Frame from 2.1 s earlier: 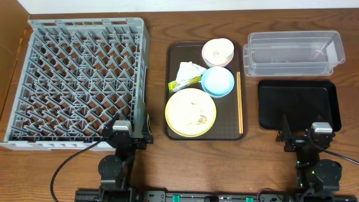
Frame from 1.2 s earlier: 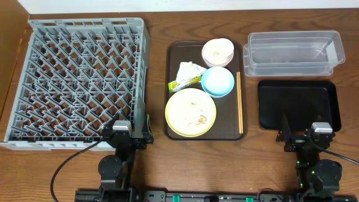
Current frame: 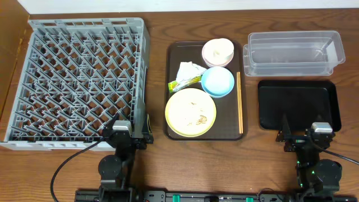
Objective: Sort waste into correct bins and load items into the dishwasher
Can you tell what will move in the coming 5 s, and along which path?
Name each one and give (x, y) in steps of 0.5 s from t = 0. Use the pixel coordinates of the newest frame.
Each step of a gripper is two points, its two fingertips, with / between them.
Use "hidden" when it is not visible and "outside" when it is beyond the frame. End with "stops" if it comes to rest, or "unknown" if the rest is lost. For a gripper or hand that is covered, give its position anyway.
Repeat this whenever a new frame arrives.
left gripper: (117, 114)/(148, 114) (136, 110)/(162, 121) (149, 108)/(171, 124) (157, 100)/(172, 118) (166, 86)/(171, 109) (125, 85)/(129, 105) (108, 83)/(115, 103) stops
right gripper: (284, 114)/(320, 114) (284, 114)/(320, 114) (284, 114)/(320, 114) (284, 114)/(320, 114) (284, 114)/(320, 114) (285, 115)/(320, 115) (286, 115)/(322, 115) (288, 116)/(322, 108) (290, 117)/(315, 94) (251, 61)/(277, 35) (186, 45)/(207, 38)

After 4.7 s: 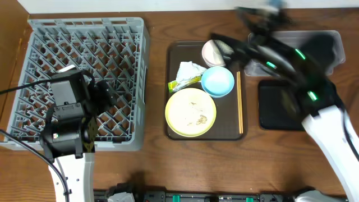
crumpled white napkin: (190, 73) (190, 73) (190, 73) hidden hidden hidden hidden hidden (285, 57) (287, 60) (287, 60)
right gripper: (211, 35)/(237, 9) (174, 51)/(192, 52) (169, 68)/(187, 70) (172, 77)/(188, 73) (174, 86)/(188, 76) (174, 80)/(184, 74) (185, 67)/(193, 63) (238, 31)/(247, 32) (258, 30)/(279, 43) (200, 54)/(219, 58) (169, 82)/(187, 80)

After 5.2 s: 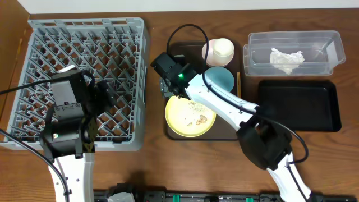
yellow-green snack wrapper: hidden hidden hidden hidden hidden hidden (276, 38) (287, 44) (285, 53) stops
right gripper: (165, 94)/(185, 90) (170, 93)/(185, 85) (171, 93)/(184, 86) (175, 91)/(184, 86) (176, 91)/(183, 86) (185, 69)/(192, 66) (249, 41)/(256, 45) (270, 32)/(285, 47) (245, 41)/(271, 62) (209, 68)/(232, 74) (181, 90)/(200, 84)

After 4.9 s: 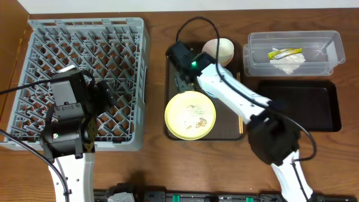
light blue bowl: (218, 82) (216, 82) (214, 83) (194, 72) (158, 55) (115, 62) (87, 74) (86, 80) (100, 74) stops
right gripper: (181, 90)/(200, 84) (184, 91)/(202, 85) (187, 91)/(202, 86) (174, 78)/(184, 76) (147, 60)/(153, 61) (111, 67)/(116, 71) (89, 76)/(93, 82) (88, 84)/(93, 90) (99, 83)/(103, 88) (94, 79)/(100, 84) (89, 74)/(96, 81)

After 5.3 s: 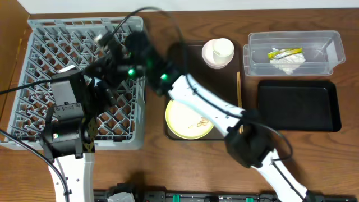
light blue bowl: (99, 76) (110, 69) (121, 62) (127, 58) stops
white cup: (223, 49) (223, 49) (223, 49) (223, 49) hidden (223, 49) hidden hidden hidden hidden (117, 95)
right gripper: (86, 71)/(94, 79) (104, 70)/(111, 77) (122, 68)/(128, 76) (139, 54)/(143, 68) (166, 36)/(168, 52) (204, 48)/(224, 51) (209, 55)/(228, 53) (204, 54)/(224, 52) (188, 52)/(207, 53) (149, 70)/(165, 76) (109, 88)/(122, 100)

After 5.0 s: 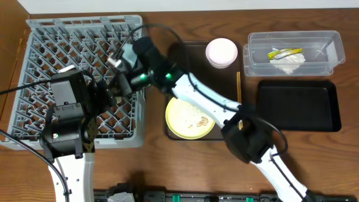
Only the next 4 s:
white cup: (117, 95) hidden (100, 122) (100, 122) (99, 121) (98, 120) (100, 120) (108, 119) (109, 119)
right gripper: (109, 88)/(122, 100) (96, 98)/(110, 111) (93, 113)/(104, 128) (93, 113)/(104, 128) (92, 110)/(104, 123) (91, 107)/(104, 120) (94, 102)/(107, 115) (114, 84)/(125, 97) (112, 85)/(121, 100)

